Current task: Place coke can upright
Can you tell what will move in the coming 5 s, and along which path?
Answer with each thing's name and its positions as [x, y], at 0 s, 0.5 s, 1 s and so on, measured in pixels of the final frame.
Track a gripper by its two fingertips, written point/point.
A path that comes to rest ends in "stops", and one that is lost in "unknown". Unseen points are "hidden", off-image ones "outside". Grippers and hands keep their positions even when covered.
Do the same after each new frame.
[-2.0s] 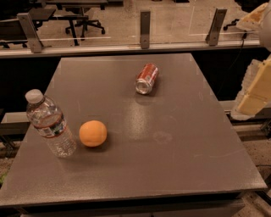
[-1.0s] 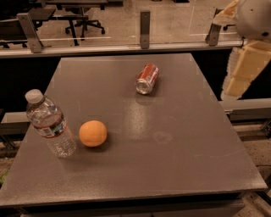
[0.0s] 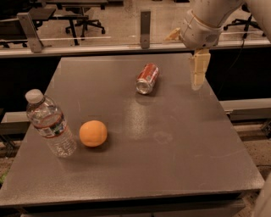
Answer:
red coke can: [147, 78] [147, 78] [147, 78] [147, 78] [147, 78] [148, 79] [149, 73] [152, 67] [155, 61] stops
robot gripper: [165, 40]/[196, 89] [149, 50]/[187, 88] [140, 57]/[182, 87] [135, 62]/[178, 86] [134, 67]/[173, 84] [140, 70]/[165, 81] [142, 65]/[162, 75] [143, 59]/[165, 68] [144, 53]/[168, 61] stops

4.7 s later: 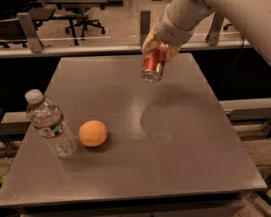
red coke can: [155, 62] [156, 61] [159, 60] [160, 60] [159, 59] [157, 59] [156, 59] [155, 59] [156, 59] [156, 59] [154, 60]
robot gripper: [143, 53]/[167, 61] [144, 53]/[168, 59] [146, 53]/[170, 57] [147, 53]/[169, 54] [146, 53]/[163, 51] [145, 52]/[158, 48] [144, 53]/[155, 48] [143, 54]/[154, 48] [145, 54]/[156, 47] [146, 55]/[158, 47] [144, 56]/[158, 47]

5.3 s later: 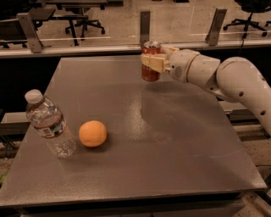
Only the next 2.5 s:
red coke can: [151, 61] [150, 65] [149, 69] [148, 72] [147, 74] [147, 74]
robot gripper: [141, 58]/[156, 48] [140, 62]/[156, 52] [140, 65]/[155, 55] [139, 69]/[154, 59] [138, 71]/[153, 61] [136, 71]/[152, 61]

